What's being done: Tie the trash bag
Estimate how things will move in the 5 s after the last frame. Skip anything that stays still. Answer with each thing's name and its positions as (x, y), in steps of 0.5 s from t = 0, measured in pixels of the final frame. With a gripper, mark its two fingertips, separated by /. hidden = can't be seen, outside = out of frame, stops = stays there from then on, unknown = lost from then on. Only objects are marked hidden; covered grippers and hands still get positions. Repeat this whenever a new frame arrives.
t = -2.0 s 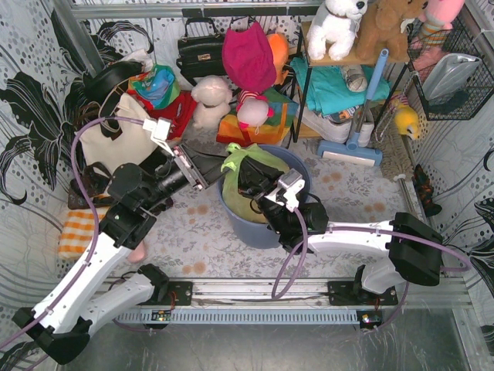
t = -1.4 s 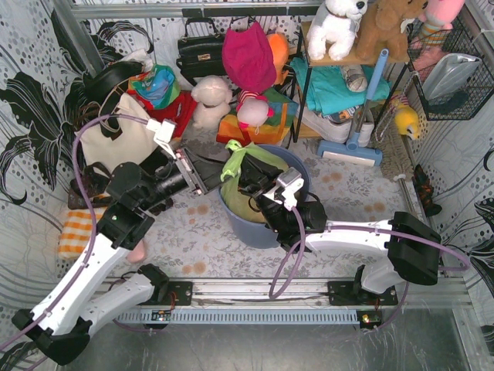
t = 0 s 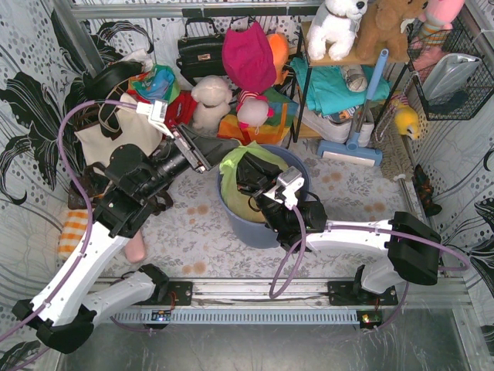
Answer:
robot's left gripper: (232, 141)/(238, 142) (233, 141)/(236, 141) (235, 134)/(237, 134) (239, 133)/(239, 133) (238, 131)/(238, 131) (243, 132)/(243, 132) (243, 132)/(243, 132) (243, 131)/(243, 131) (242, 128)/(242, 128) (243, 123)/(243, 123) (239, 127)/(239, 127)
robot's right gripper: (231, 143)/(232, 142) (230, 143)/(232, 142) (229, 149)/(231, 148) (232, 151)/(234, 149) (246, 166)/(253, 157) (226, 184)/(238, 160) (223, 169)/(236, 150) (231, 154)/(233, 151) (244, 153)/(244, 153) (256, 186)/(256, 186) (260, 221)/(260, 221)

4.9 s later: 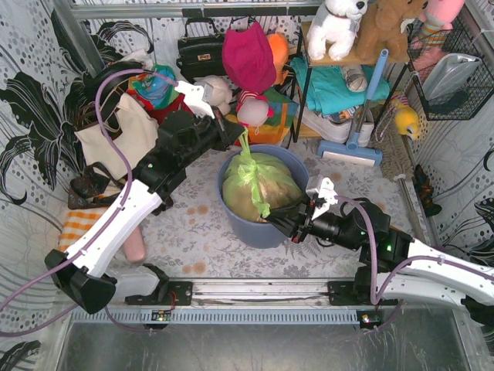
robot's left gripper: (241, 125)/(241, 125) (232, 128)/(242, 129) (226, 130)/(241, 130) (230, 135)/(243, 135) (229, 133)/(240, 133) (226, 136)/(238, 136) (237, 141)/(247, 140) (248, 136)/(249, 137) (255, 151)/(255, 151) (258, 162)/(258, 163) (258, 163)/(258, 164)
robot's right gripper: (261, 215)/(261, 215) (260, 225)/(260, 225) (259, 221)/(259, 221) (259, 221)/(259, 221) (259, 219)/(259, 219) (259, 219)/(259, 219) (259, 215)/(259, 215) (258, 189)/(261, 185) (261, 161)/(270, 156) (256, 148)/(271, 142) (245, 148)/(256, 146)

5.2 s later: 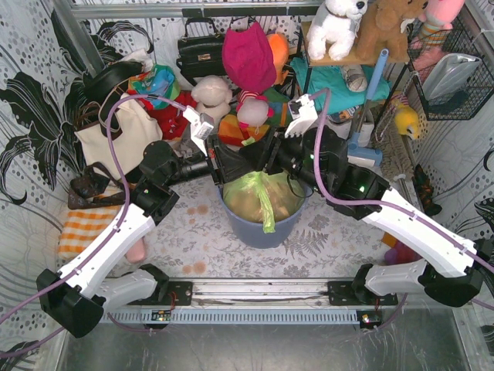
robot's left gripper: (258, 164)/(258, 164) (258, 164)/(258, 164) (257, 165)/(257, 165) (252, 154)/(256, 165) (258, 144)/(262, 153) (261, 144)/(263, 148) (262, 146)/(262, 146) (258, 141)/(258, 141) stops
robot's right gripper: (242, 148)/(251, 147) (237, 140)/(242, 140) (245, 128)/(245, 128) (248, 127)/(248, 127) (248, 127)/(248, 127) (247, 127)/(247, 127) (254, 134)/(259, 134) (275, 171)/(282, 170) (265, 198)/(270, 198) (267, 200)/(267, 200) (271, 200)/(271, 200)

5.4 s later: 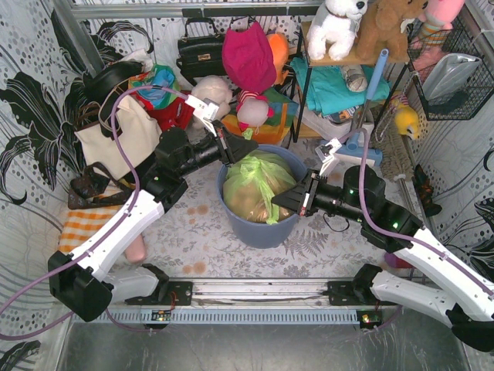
robot's left gripper: (257, 142)/(257, 142) (257, 142)/(257, 142) (257, 142)/(257, 142) (257, 142)/(257, 142) (256, 136)/(264, 141) (261, 127)/(264, 131) (260, 124)/(257, 126) (258, 136)/(257, 141) (267, 137)/(266, 139) (267, 110)/(268, 111) (260, 127)/(262, 126)
robot's right gripper: (272, 199)/(272, 199) (261, 202)/(262, 202) (256, 205)/(256, 205) (243, 209)/(244, 208) (241, 224)/(241, 223) (240, 224)/(241, 224) (241, 224)/(241, 224) (240, 224)/(241, 223) (241, 226)/(241, 225) (242, 224)/(241, 223) (254, 253)/(253, 252)

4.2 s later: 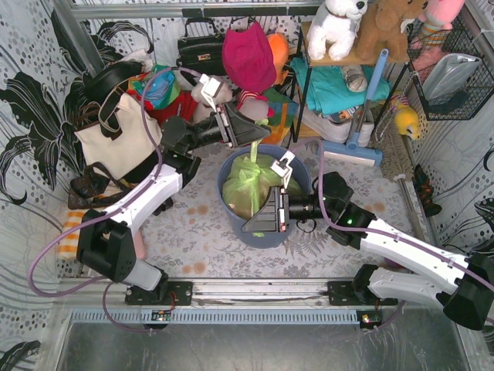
robot's left gripper: (268, 126)/(268, 128) (267, 112)/(268, 112) (256, 125)/(259, 123) (251, 96)/(255, 95) (247, 134)/(254, 134) (256, 150)/(264, 149) (265, 148)/(265, 147) (265, 148)/(267, 148) (263, 150)/(264, 150) (271, 139)/(271, 139) (273, 136)/(273, 136)
robot's right gripper: (242, 229)/(242, 228) (245, 224)/(244, 223) (254, 252)/(253, 250) (256, 259)/(255, 258) (250, 259)/(249, 257) stops

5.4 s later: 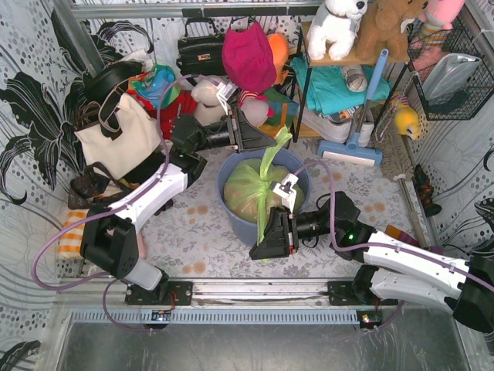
robot's left gripper: (275, 139)/(275, 138) (273, 150)/(275, 150) (272, 143)/(273, 143) (280, 121)/(279, 119) (259, 133)/(266, 133) (265, 151)/(271, 152) (269, 125)/(269, 125) (264, 139)/(264, 139) (261, 137)/(261, 137) (260, 130)/(260, 130) (258, 132)/(258, 132)
robot's right gripper: (251, 256)/(250, 254) (251, 256)/(250, 254) (247, 250)/(247, 250) (246, 248)/(246, 248) (247, 250)/(247, 249) (246, 250)/(246, 250) (243, 240)/(243, 240) (250, 253)/(250, 253) (250, 257)/(250, 257) (247, 248)/(247, 248) (244, 244)/(244, 244)

